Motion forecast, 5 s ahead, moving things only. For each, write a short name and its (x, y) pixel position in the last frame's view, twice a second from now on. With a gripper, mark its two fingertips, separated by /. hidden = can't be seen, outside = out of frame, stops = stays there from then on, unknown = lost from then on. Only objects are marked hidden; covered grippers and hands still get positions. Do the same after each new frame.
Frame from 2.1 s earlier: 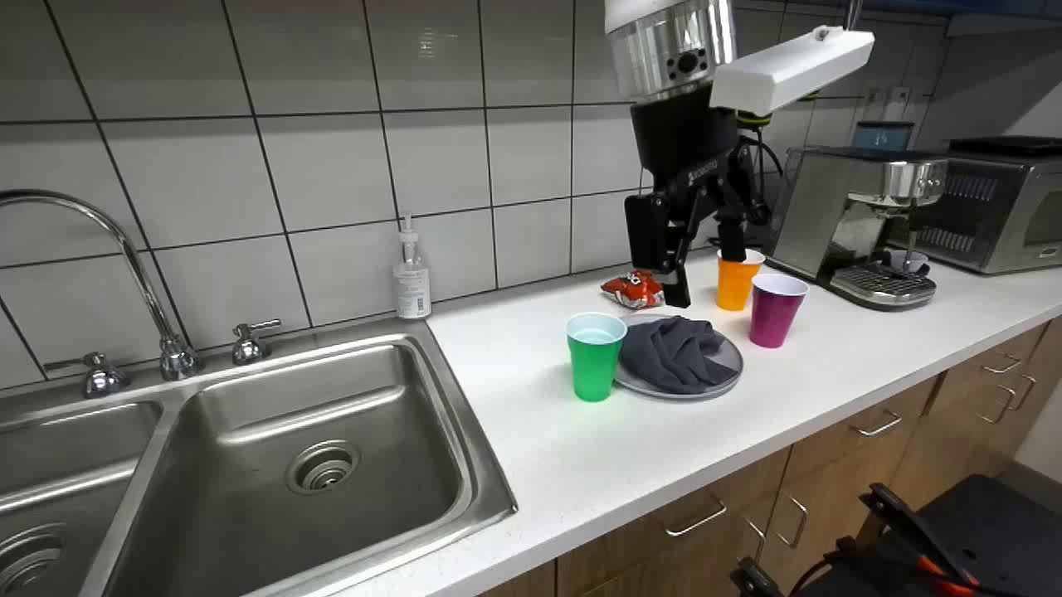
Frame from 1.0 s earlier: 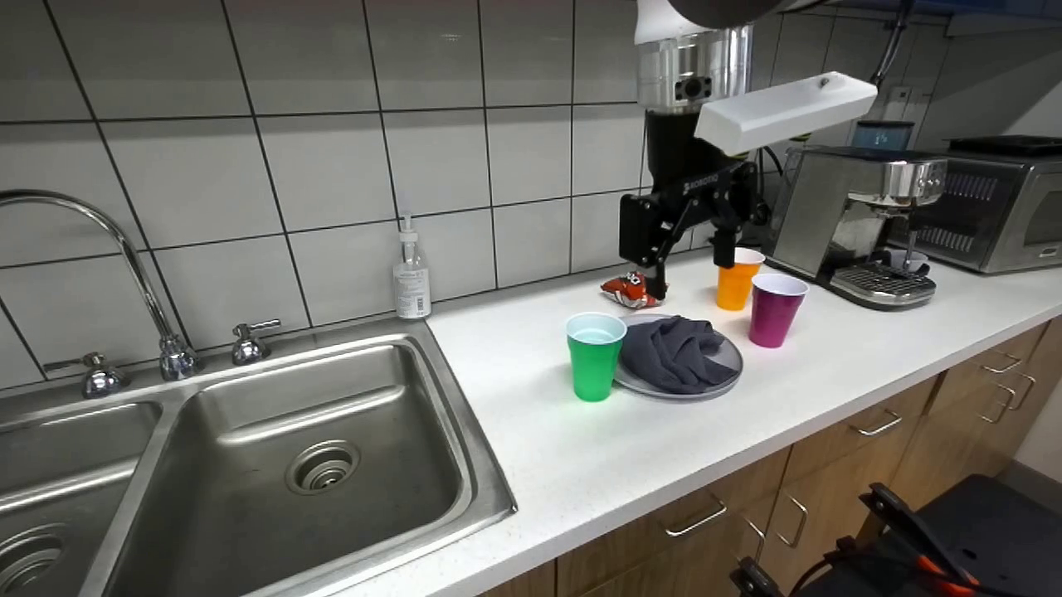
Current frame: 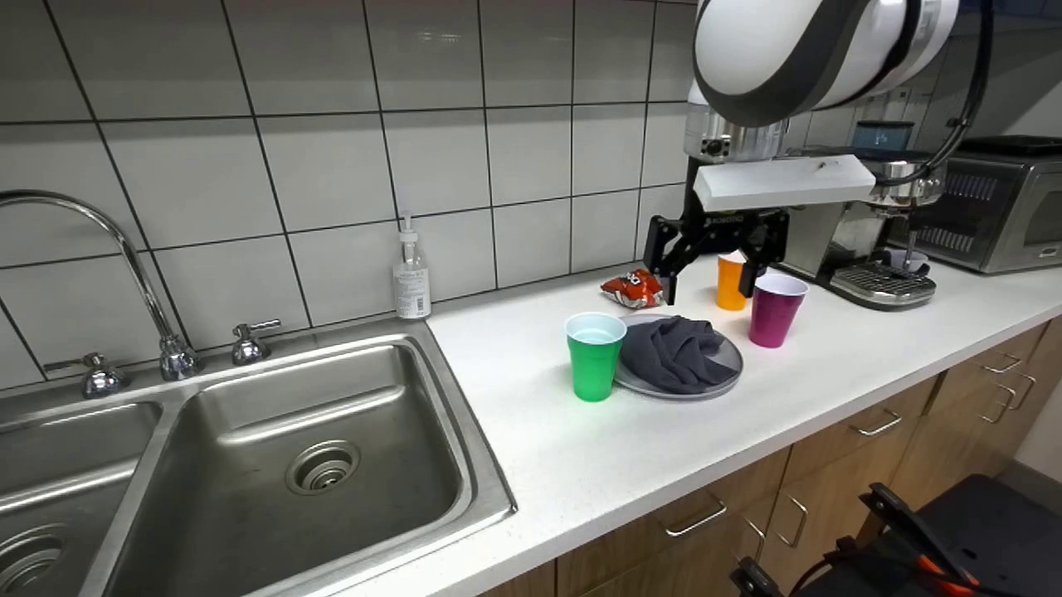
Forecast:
gripper: (740, 292)/(672, 301) (741, 312)/(673, 314) (736, 330)/(670, 326) (741, 337)/(677, 330) (732, 336)/(671, 330) (709, 344)/(653, 339) (692, 346)/(638, 343) (691, 349)/(638, 344) (685, 353)/(640, 349) (669, 352)/(655, 351) (666, 346)/(660, 346)

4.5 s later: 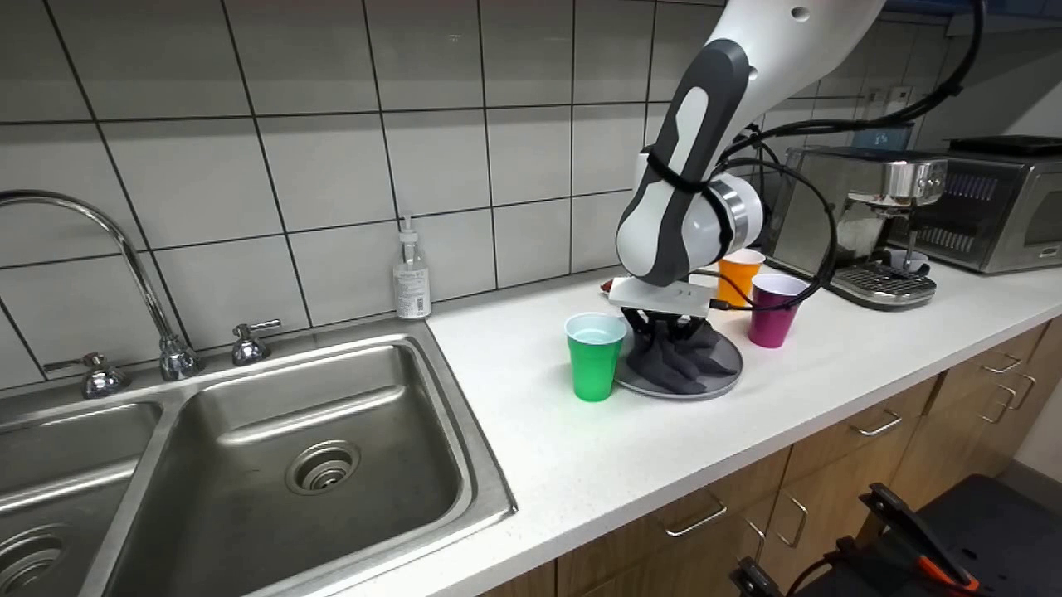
dark grey cloth: (669, 355) (666, 348) (663, 341) (663, 325) (670, 306) (695, 294) (721, 273) (744, 259) (776, 249) (811, 248) (837, 265)
gripper: (670, 353)/(654, 351) (666, 347)/(660, 347) (660, 323)/(654, 322) (656, 301)/(649, 300) (663, 285)/(657, 284) (690, 273)/(683, 272) (715, 252)/(708, 251) (739, 237)/(732, 236) (771, 226)/(764, 224) (808, 225)/(801, 224) (835, 242)/(827, 241)

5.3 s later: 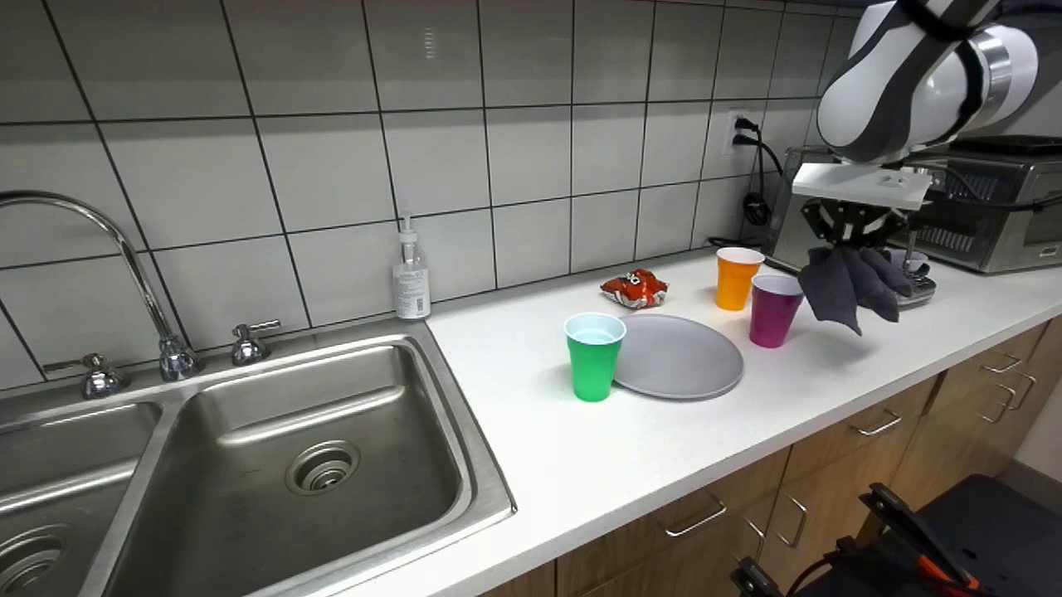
dark grey cloth: (851, 284) (853, 303) (853, 318) (860, 332) (863, 344) (864, 352) (860, 353) (855, 360) stops
gripper: (844, 262)/(836, 261) (845, 283)/(838, 281) (846, 300)/(839, 298) (854, 313)/(847, 312) (856, 324)/(849, 323) (857, 330)/(849, 329) (851, 331)/(844, 329) (852, 333)/(834, 329) (868, 329)/(816, 317) (872, 324)/(811, 310) (893, 325)/(830, 311)

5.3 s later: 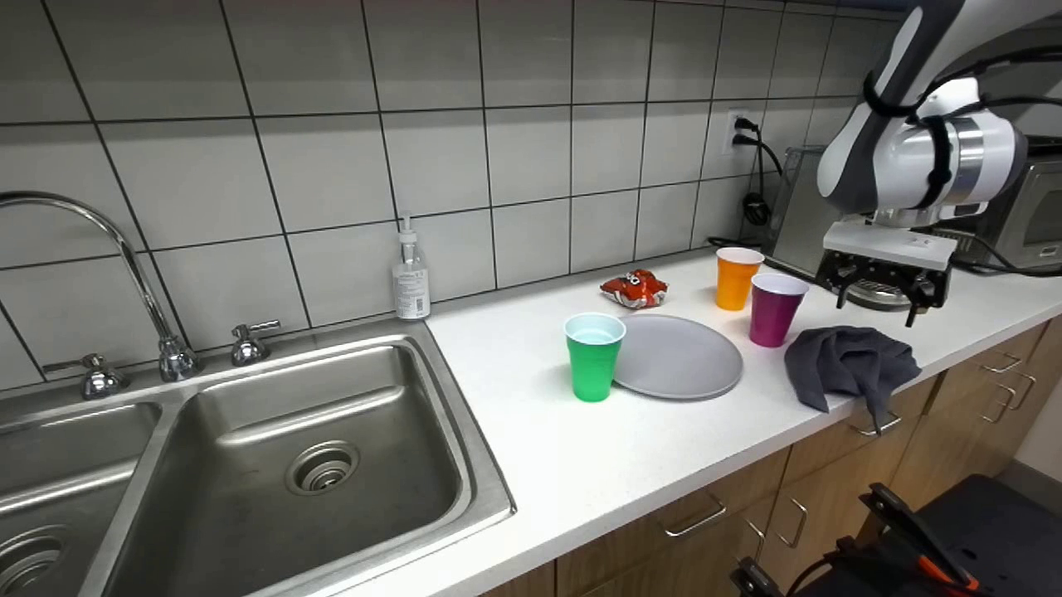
gripper: (908, 323)/(844, 308) (912, 300)/(845, 286) (883, 290)/(819, 278) (860, 289)/(798, 279) (852, 297)/(792, 289) (841, 303)/(784, 294) (831, 306)/(790, 300) (818, 304)/(811, 303) (819, 297)/(816, 296) (811, 295)/(808, 294) (789, 289)/(786, 289)

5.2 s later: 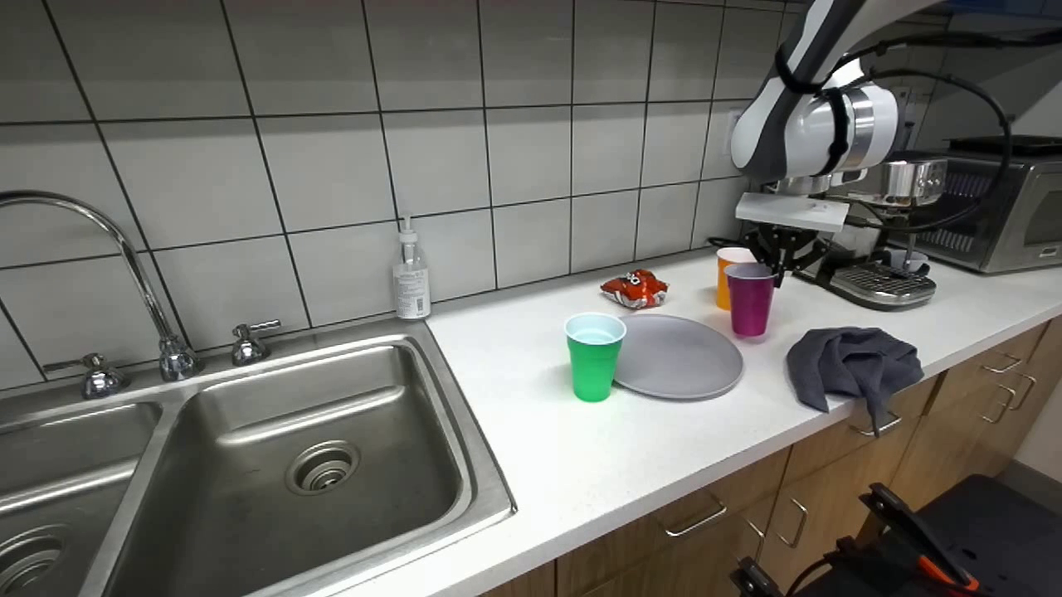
purple plastic cup: (750, 298) (730, 292) (705, 294) (678, 301) (655, 307) (642, 308) stops
gripper: (778, 285)/(775, 285) (760, 276)/(757, 275) (734, 283)/(731, 282) (703, 286)/(700, 286) (681, 290)/(678, 290) (666, 293)/(663, 292) (660, 296)/(657, 295) (666, 300)/(649, 298) (680, 291)/(635, 287) (688, 283)/(637, 277) (700, 286)/(645, 281)

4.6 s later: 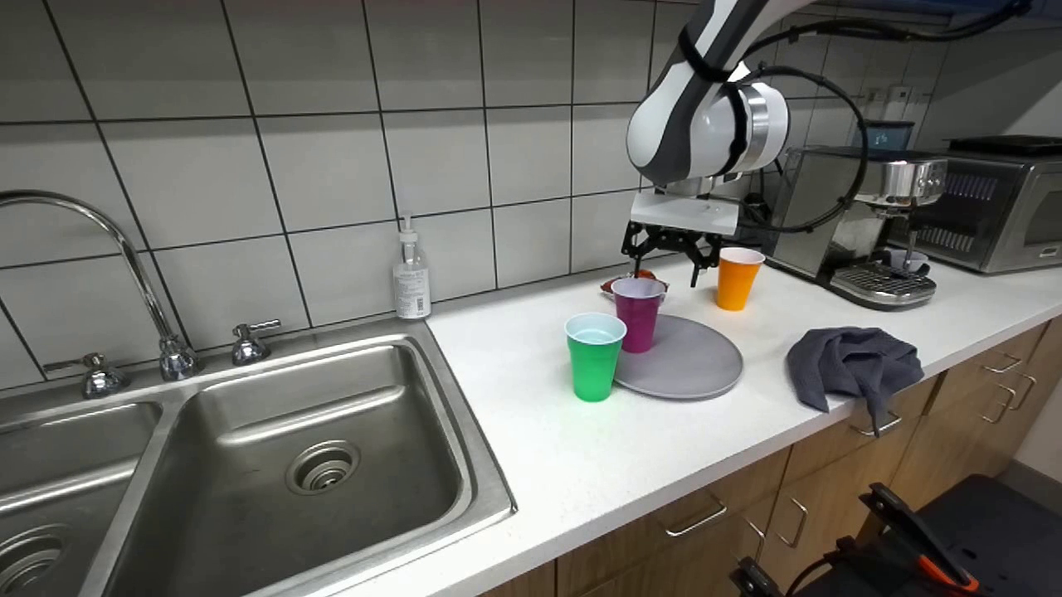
gripper: (690, 283)/(639, 277) (701, 287)/(645, 282) (698, 297)/(639, 295) (687, 318)/(626, 319) (677, 323)/(616, 327) (670, 326)/(611, 331) (655, 329)/(598, 334) (654, 330)/(598, 335) (641, 336)/(610, 339) (623, 336)/(619, 336) (619, 333)/(616, 333)

